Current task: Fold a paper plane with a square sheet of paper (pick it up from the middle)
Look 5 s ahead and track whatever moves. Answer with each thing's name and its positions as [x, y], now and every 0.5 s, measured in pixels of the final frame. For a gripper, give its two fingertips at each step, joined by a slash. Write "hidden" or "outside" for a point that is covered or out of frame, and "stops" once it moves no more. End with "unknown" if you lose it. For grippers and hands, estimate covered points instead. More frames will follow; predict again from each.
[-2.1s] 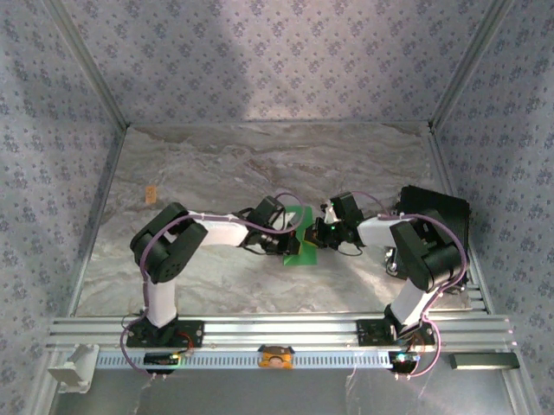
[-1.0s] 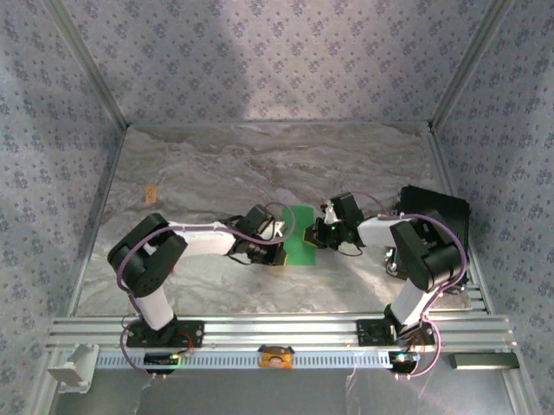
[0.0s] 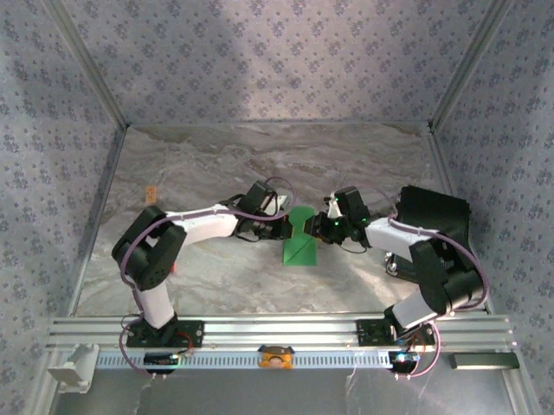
green folded paper: [299, 236] [299, 236] [299, 236] [301, 237] [301, 236] [301, 237] [301, 238] [304, 235] [319, 227] [325, 225] [307, 232]
robot's left gripper: [291, 235]/[292, 235] [288, 238]/[289, 238] [288, 241]/[288, 241] [290, 243]/[290, 243] [290, 243]/[290, 243] [290, 243]/[290, 243] [290, 244]/[290, 244] [281, 237]/[290, 236] [244, 220]/[265, 218] [225, 220]/[253, 213] [203, 225]/[230, 212]
robot's right gripper: [304, 230]/[310, 233] [309, 241]/[316, 245] [305, 251]/[316, 257] [301, 250]/[312, 256] [300, 233]/[311, 240] [303, 228]/[311, 234] [307, 231]/[310, 233] [313, 228]/[313, 228] [323, 217]/[323, 217] [330, 212]/[330, 212] [309, 221]/[310, 220]

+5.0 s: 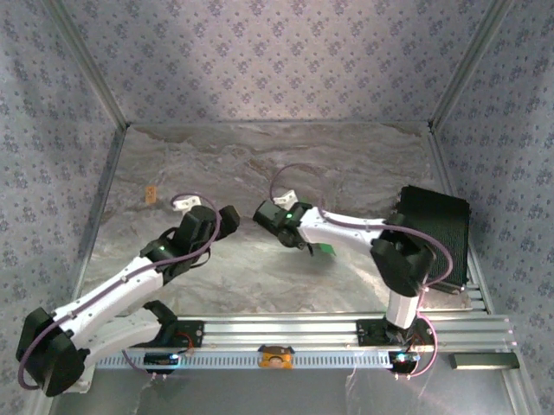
green folded paper: [307, 232] [299, 239] [299, 239] [298, 238] [297, 236] [294, 233] stops
robot's left gripper: [204, 225]/[231, 212] [197, 226]/[224, 212] [237, 227]/[261, 220] [248, 232]/[271, 225] [260, 235]/[278, 227] [271, 240]/[282, 234] [275, 239]/[283, 235] [276, 239]/[283, 235] [278, 237]/[285, 233] [278, 237]/[284, 234] [278, 236]/[280, 234]
robot's right gripper: [309, 221]/[311, 220] [280, 233]/[294, 229] [318, 243]/[319, 244] [316, 254]/[316, 254] [312, 251]/[313, 252] [306, 248]/[307, 249] stops

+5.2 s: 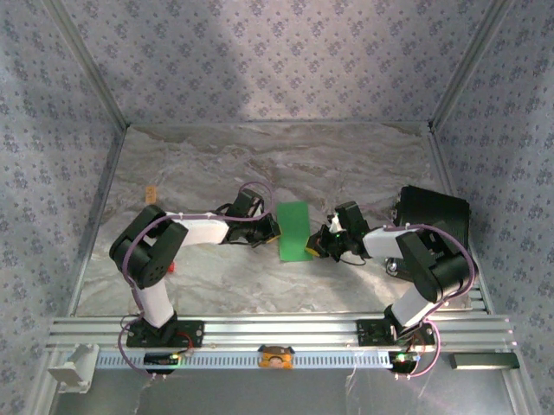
green folded paper: [294, 232] [294, 231] [293, 229] [292, 230] [291, 230] [291, 230] [291, 230] [289, 231] [284, 232] [282, 237] [283, 238]
robot's left gripper: [279, 235]/[280, 234] [279, 233]/[279, 233] [277, 230]/[277, 230] [277, 231]/[277, 231] [276, 230]/[276, 230] [276, 230]/[276, 230] [276, 230]/[276, 230] [262, 235]/[273, 227] [253, 229]/[264, 223] [267, 212]/[270, 210] [283, 219]/[284, 219]
robot's right gripper: [306, 247]/[306, 248] [304, 244]/[307, 247] [296, 237]/[308, 236] [285, 261]/[295, 244] [283, 260]/[290, 244] [281, 252]/[285, 244] [285, 248]/[286, 246] [287, 250]/[288, 250] [275, 252]/[276, 252] stops

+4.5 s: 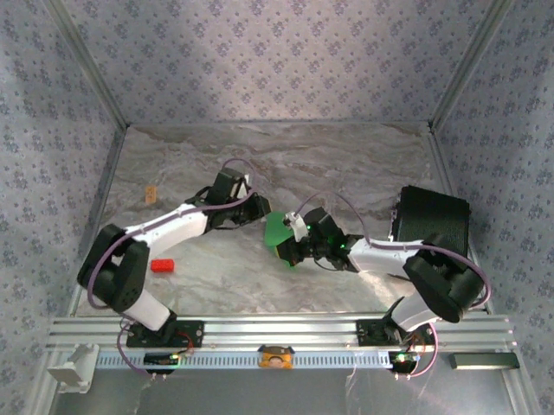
robot's left gripper: [266, 212]/[270, 210] [283, 219]/[284, 219] [285, 224]/[285, 224] stops
robot's right gripper: [276, 249]/[276, 249] [277, 253]/[278, 253] [279, 253]/[280, 252] [288, 246]/[288, 246] [291, 245]/[291, 245] stops

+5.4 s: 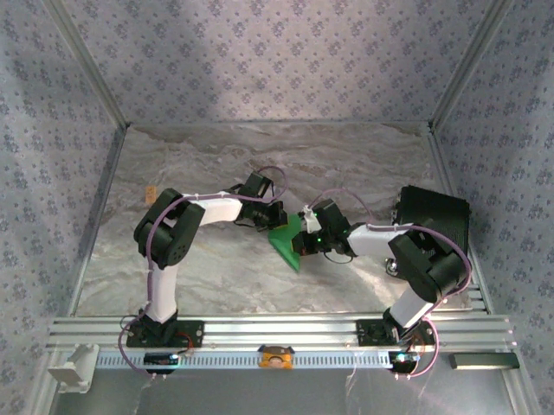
robot's left gripper: [286, 225]/[286, 225] [286, 225]/[287, 225] [286, 225]/[287, 225] [280, 219]/[283, 217] [282, 237]/[282, 237] [284, 239]/[284, 239] [284, 243]/[284, 243] stops
robot's right gripper: [292, 246]/[293, 246] [293, 246]/[293, 246] [293, 247]/[293, 247] [293, 246]/[293, 246] [293, 246]/[293, 246] [293, 246]/[293, 246] [293, 246]/[293, 246] [292, 246]/[294, 246] [291, 239]/[294, 239] [281, 255]/[281, 255] [284, 261]/[284, 261]

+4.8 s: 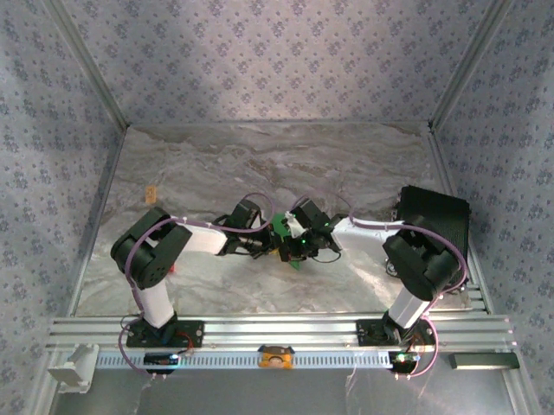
robot's left gripper: [283, 246]/[283, 246] [283, 246]/[283, 246] [283, 247]/[283, 247] [283, 246]/[283, 246] [283, 246]/[283, 246] [283, 246]/[283, 246] [285, 237]/[285, 237] [284, 252]/[284, 252] [280, 247]/[280, 247] [273, 240]/[273, 240] [265, 233]/[265, 233]
robot's right gripper: [281, 258]/[282, 258] [287, 264]/[288, 264] [291, 268]/[291, 268] [295, 271]/[296, 271] [285, 258]/[285, 258] [290, 263]/[290, 263] stops

